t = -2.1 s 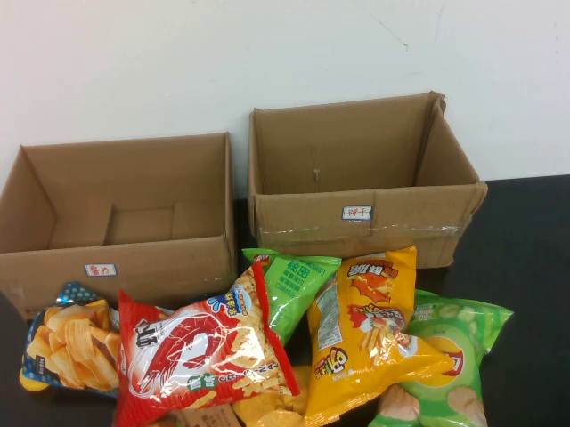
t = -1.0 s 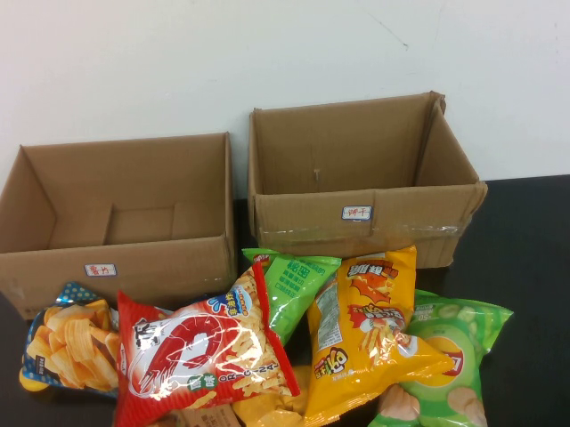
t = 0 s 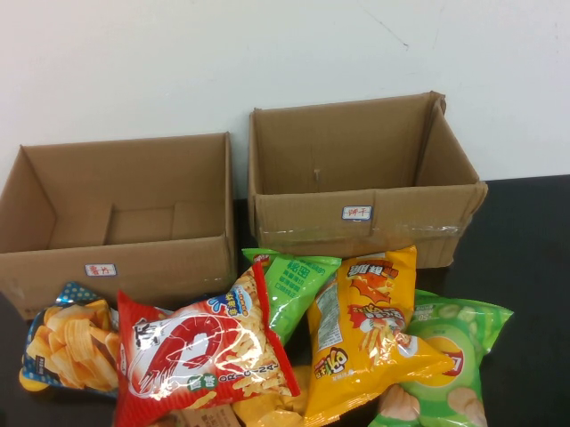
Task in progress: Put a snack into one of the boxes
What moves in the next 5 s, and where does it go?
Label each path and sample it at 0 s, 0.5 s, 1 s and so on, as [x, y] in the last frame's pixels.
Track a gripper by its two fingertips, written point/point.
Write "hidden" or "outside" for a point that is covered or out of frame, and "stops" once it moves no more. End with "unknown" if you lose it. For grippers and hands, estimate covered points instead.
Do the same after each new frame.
red shrimp snack bag: [201, 350] [201, 350] [201, 350] [201, 350] [203, 350] [203, 348] [199, 342] [181, 310] [141, 241] [101, 172] [93, 185]
robot's left gripper: outside outside [32, 381]/[32, 381] [149, 290]/[173, 344] [190, 279]/[209, 328] [198, 298]/[218, 337] [208, 305]/[208, 306] [190, 271]/[190, 272] [146, 195]/[146, 196] [57, 56]/[57, 57] [74, 170]/[76, 173]

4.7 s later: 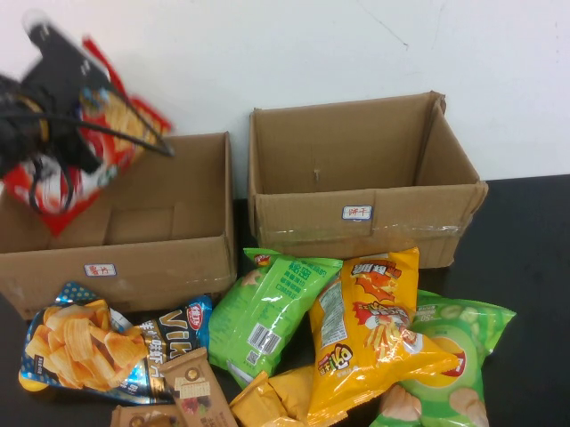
red shrimp snack bag: [85, 144] [98, 213] stops
blue chip bag: [116, 347] [116, 347] [116, 347] [116, 347] [116, 347] [116, 347] [116, 347] [116, 347] [116, 347] [108, 349] [94, 316]
robot's left gripper: [64, 116]/[64, 116] [57, 157]/[84, 178] [73, 178]/[106, 192] [200, 360]/[241, 390] [283, 391]/outside [195, 376]/outside [120, 314]/[133, 365] [117, 341]/[123, 384] [112, 330]/[122, 385] [109, 352]/[113, 369] [94, 315]/[94, 315]

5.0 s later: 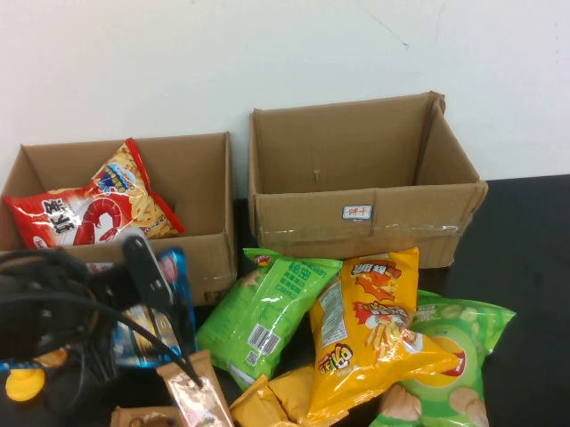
blue chip bag: [94, 316] [104, 272] [118, 116] [126, 202] [129, 235] stops
robot's left gripper: [94, 315]/[94, 315] [97, 280]/[98, 281] [105, 120]/[105, 120] [85, 170]/[126, 206] [77, 114]/[89, 119] [52, 233]/[53, 233] [24, 333]/[24, 333] outside outside outside outside

